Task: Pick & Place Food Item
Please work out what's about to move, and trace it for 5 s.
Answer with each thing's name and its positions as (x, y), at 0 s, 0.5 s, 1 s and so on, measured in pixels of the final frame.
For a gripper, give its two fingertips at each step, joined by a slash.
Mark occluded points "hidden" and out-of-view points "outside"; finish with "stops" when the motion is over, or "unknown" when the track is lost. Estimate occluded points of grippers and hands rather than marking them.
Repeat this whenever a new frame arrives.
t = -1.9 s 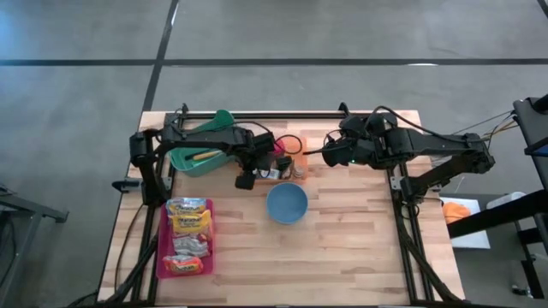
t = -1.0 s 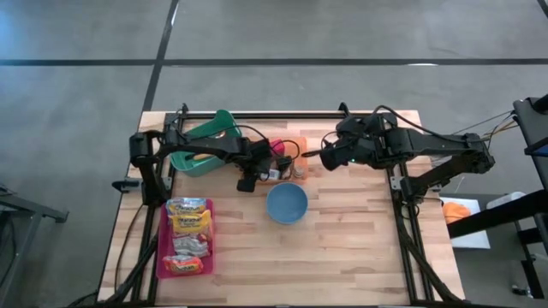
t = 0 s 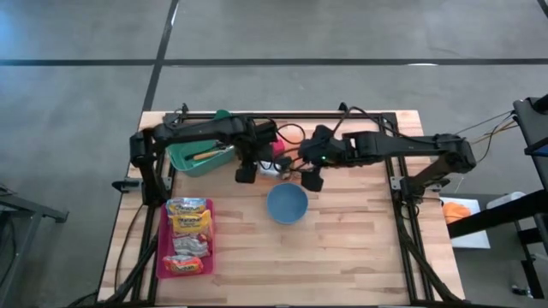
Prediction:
white-capped spice jar: (269, 169) (268, 163) (271, 159) (271, 159) (269, 156) (272, 147) (275, 140) (277, 138) (268, 139) (271, 149) (263, 151)
robot's left gripper: (254, 161)/(253, 171) (253, 155)/(252, 165) (260, 154)/(258, 164) (260, 155)/(258, 164) (261, 151)/(259, 164) (264, 136)/(262, 158) (271, 135)/(267, 152) (272, 136)/(269, 148) (263, 134)/(263, 145) (265, 141)/(266, 151) (255, 140)/(260, 149)
robot's right gripper: (296, 170)/(302, 148) (279, 173)/(284, 151) (272, 172)/(277, 150) (272, 168)/(275, 157) (273, 166)/(276, 155) (273, 152)/(276, 140) (276, 150)/(278, 137) (276, 149)/(278, 136) (282, 149)/(290, 126) (305, 133)/(317, 113) (312, 131)/(324, 112)

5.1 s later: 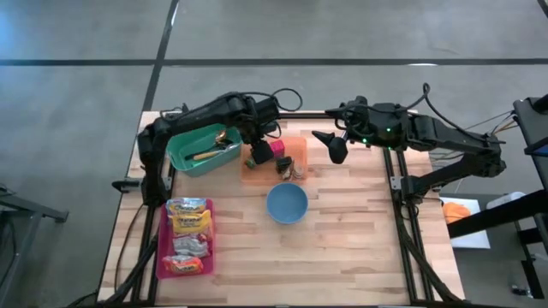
white-capped spice jar: (262, 151) (266, 157) (267, 164) (267, 168) stops
robot's left gripper: (257, 142)/(261, 150) (261, 151)/(265, 160) (263, 158)/(268, 166) (263, 164)/(267, 172) (264, 160)/(270, 173) (251, 149)/(258, 162) (246, 156)/(253, 168) (247, 155)/(254, 167) (243, 153)/(250, 165) (240, 152)/(247, 165) (245, 159)/(252, 171)

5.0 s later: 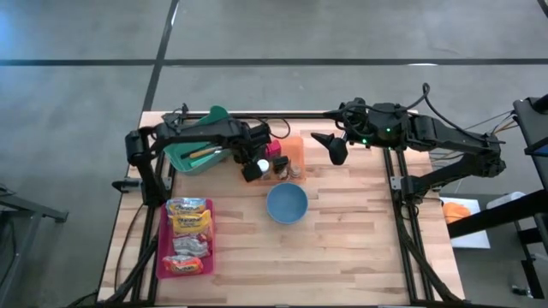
white-capped spice jar: (264, 170) (264, 170) (270, 167) (278, 163) stops
green spice jar: hidden (253, 159) (258, 158) (264, 157) (264, 157) (264, 157) (265, 157) (265, 157) hidden hidden hidden
orange tray: (271, 160) (271, 160) (278, 157) (285, 154) stops
pink-capped spice container: (272, 151) (272, 151) (277, 147) (283, 143) (284, 143) (284, 143) (284, 143) (284, 143) (284, 143) (284, 143) hidden
black-capped spice jar: (282, 168) (282, 168) (287, 163) (295, 158) stops
small glass shaker: (295, 172) (295, 172) (302, 168) (309, 163) stops
robot's left gripper: (245, 159)/(252, 171) (229, 165)/(236, 177) (229, 170)/(231, 180) (251, 165)/(252, 172) (260, 153)/(264, 158) (261, 155)/(265, 160) (261, 155)/(266, 159) (258, 152)/(269, 161) (260, 156)/(267, 165) (260, 154)/(267, 163) (259, 162)/(266, 170)
robot's right gripper: (311, 135)/(322, 116) (311, 134)/(322, 115) (310, 137)/(320, 118) (310, 137)/(320, 119) (310, 137)/(320, 118) (310, 138)/(321, 119) (310, 142)/(319, 122) stops

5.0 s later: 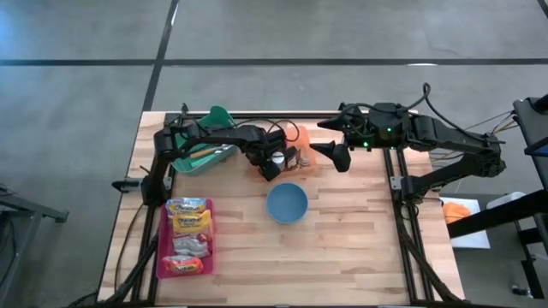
robot's left gripper: (259, 162)/(265, 170) (262, 164)/(264, 167) (265, 163)/(265, 163) (268, 154)/(270, 155) (268, 153)/(277, 156) (268, 154)/(277, 158) (265, 154)/(274, 158) (267, 155)/(272, 158) (266, 157)/(275, 162) stops

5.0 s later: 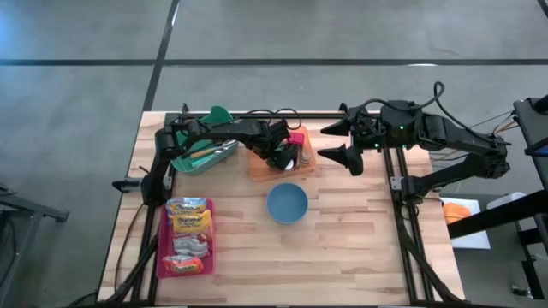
green spice jar: (276, 157) (276, 157) (271, 157) (271, 160) (272, 164) (276, 190) (277, 198) stops
robot's left gripper: (267, 159)/(275, 165) (268, 159)/(273, 164) (260, 158)/(266, 164) (260, 160)/(265, 165) (258, 162)/(262, 168) (263, 158)/(263, 158) (259, 156)/(259, 156) (258, 162)/(257, 163) (256, 158)/(257, 165) (252, 144)/(253, 150) (257, 166)/(257, 172)
robot's right gripper: (317, 153)/(320, 133) (317, 153)/(320, 133) (318, 155)/(320, 132) (318, 160)/(319, 135) (304, 170)/(302, 146) (288, 161)/(286, 140) (294, 163)/(293, 143) (296, 172)/(296, 153) (303, 170)/(305, 150) (329, 136)/(334, 121) (314, 150)/(319, 133)

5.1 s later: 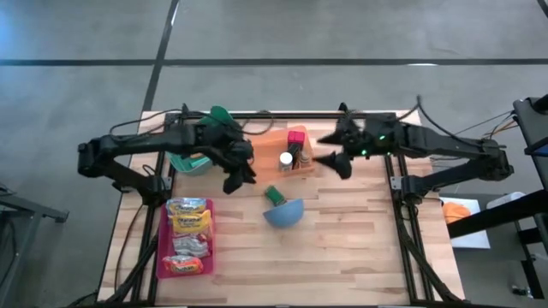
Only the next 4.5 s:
green spice jar: (277, 198) (277, 198) (277, 198) (277, 198) (277, 198) (277, 193) (277, 187) (277, 163) (273, 158) (270, 154)
blue bowl: (283, 213) (283, 213) (283, 213) (283, 213) (289, 209) (301, 209) (315, 213) stops
robot's left gripper: (255, 174)/(255, 180) (263, 183)/(260, 190) (276, 182)/(266, 198) (278, 188)/(267, 202) (275, 192)/(269, 199) (272, 190)/(267, 198) (270, 181)/(266, 190) (273, 164)/(273, 174) (270, 157)/(270, 167) (267, 153)/(267, 164)
robot's right gripper: (312, 160)/(316, 143) (308, 175)/(312, 160) (309, 175)/(313, 161) (309, 175)/(313, 161) (309, 176)/(312, 162) (309, 177)/(312, 164) (307, 175)/(311, 162) (288, 165)/(298, 153) (276, 158)/(289, 145) (269, 158)/(281, 144)

